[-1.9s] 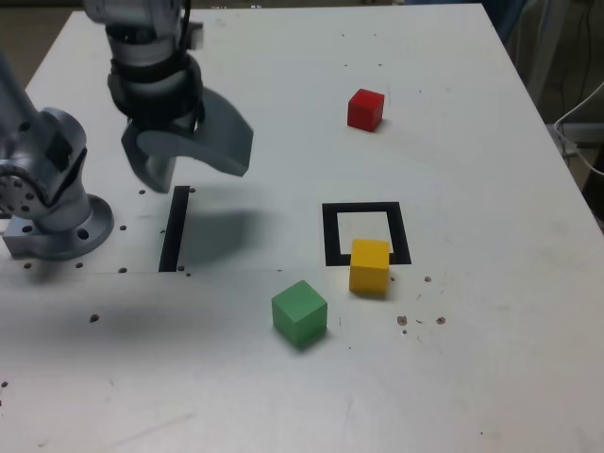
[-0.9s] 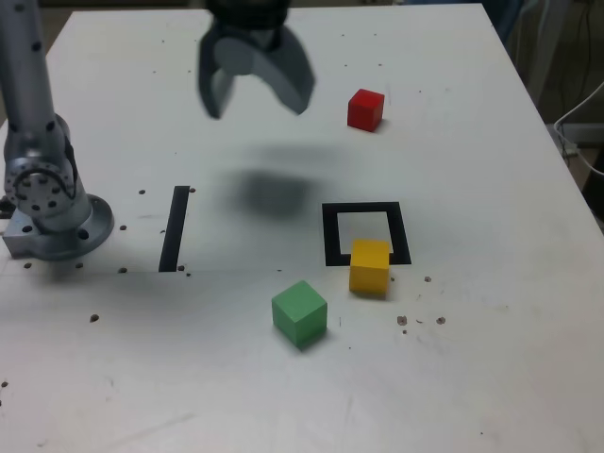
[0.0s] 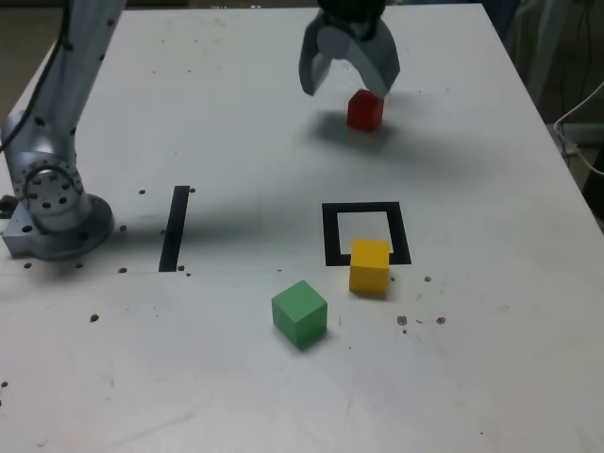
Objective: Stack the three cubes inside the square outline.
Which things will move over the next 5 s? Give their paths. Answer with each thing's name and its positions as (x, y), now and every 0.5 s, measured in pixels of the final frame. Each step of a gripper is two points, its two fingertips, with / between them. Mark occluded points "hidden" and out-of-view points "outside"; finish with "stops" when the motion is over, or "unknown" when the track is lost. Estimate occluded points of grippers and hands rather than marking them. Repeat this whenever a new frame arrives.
red cube: (365, 110) (365, 110) (361, 110) (358, 102) (357, 104) (359, 104) (357, 98) (344, 130) (345, 162) (357, 194) (358, 206)
gripper: (381, 115)/(322, 88) (382, 125)/(339, 107) (372, 123)/(346, 113) (366, 110)/(353, 105) (362, 113)/(351, 109) (363, 113)/(353, 110) (361, 108)/(350, 104) (347, 140)/(334, 137) (346, 172)/(332, 170) (358, 208)/(344, 207) (354, 215)/(340, 214)

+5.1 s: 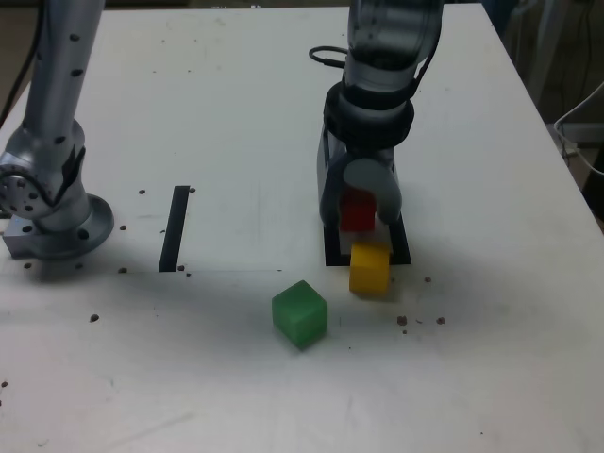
yellow cube: (369, 266) (369, 266) (369, 266) (369, 266) (369, 266) (369, 266) (368, 266) (364, 266) (360, 266) (353, 258) (346, 251)
gripper: (354, 217)/(341, 216) (393, 228)/(340, 223) (416, 222)/(337, 216) (407, 209)/(324, 204) (407, 225)/(316, 220) (394, 267)/(314, 256) (387, 281)/(328, 272) (389, 283)/(331, 274) (383, 286)/(333, 277) (376, 285)/(341, 279) (372, 273)/(336, 267)

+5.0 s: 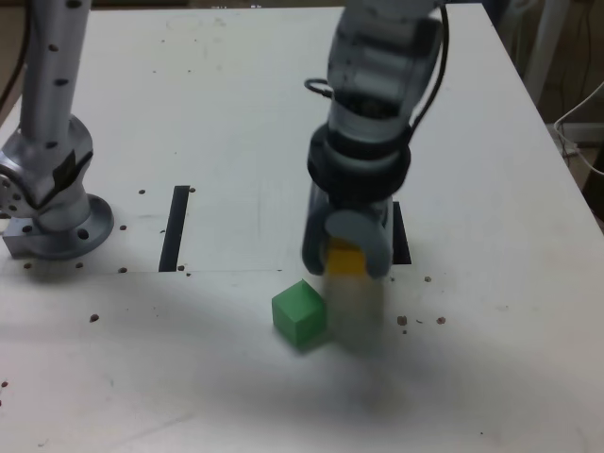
yellow cube: (345, 250) (347, 208) (358, 192) (363, 192) (367, 189) (375, 191) stops
gripper: (369, 269)/(333, 264) (369, 225)/(333, 222) (381, 202)/(346, 202) (380, 206)/(346, 205) (384, 204)/(350, 203) (421, 208)/(355, 205) (424, 194)/(341, 191) (394, 194)/(311, 186) (371, 197)/(280, 186) (316, 271)/(238, 227) (296, 314)/(236, 255)

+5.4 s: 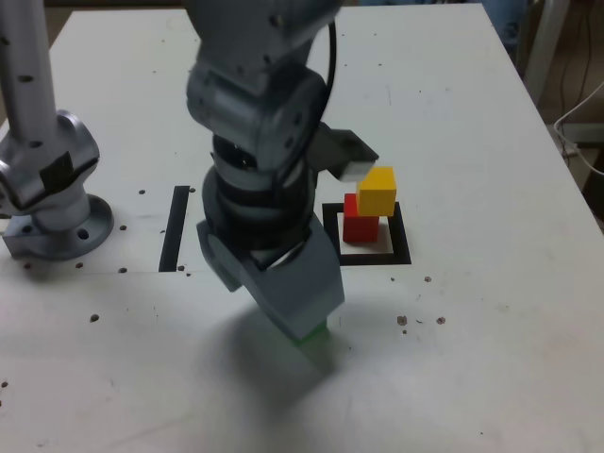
green cube: (299, 312) hidden hidden hidden hidden (311, 133) (342, 137) (363, 152) (365, 156) (368, 159) (370, 163)
gripper: (314, 341)/(254, 280) (311, 347)/(264, 298) (302, 338)/(269, 305) (284, 318)/(266, 300) (270, 257)/(250, 241) (297, 163)/(274, 153) (355, 150)/(332, 147) (372, 169)/(349, 166) (377, 166)/(349, 161) (376, 174)/(348, 170) (387, 181)/(352, 176)

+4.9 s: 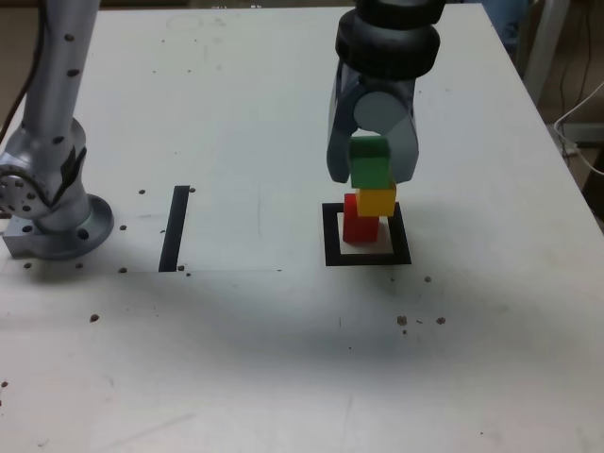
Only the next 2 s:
gripper: (386, 179)/(354, 175) (404, 188)/(346, 179) (424, 190)/(337, 175) (402, 136)/(306, 124) (315, 137)/(220, 118)

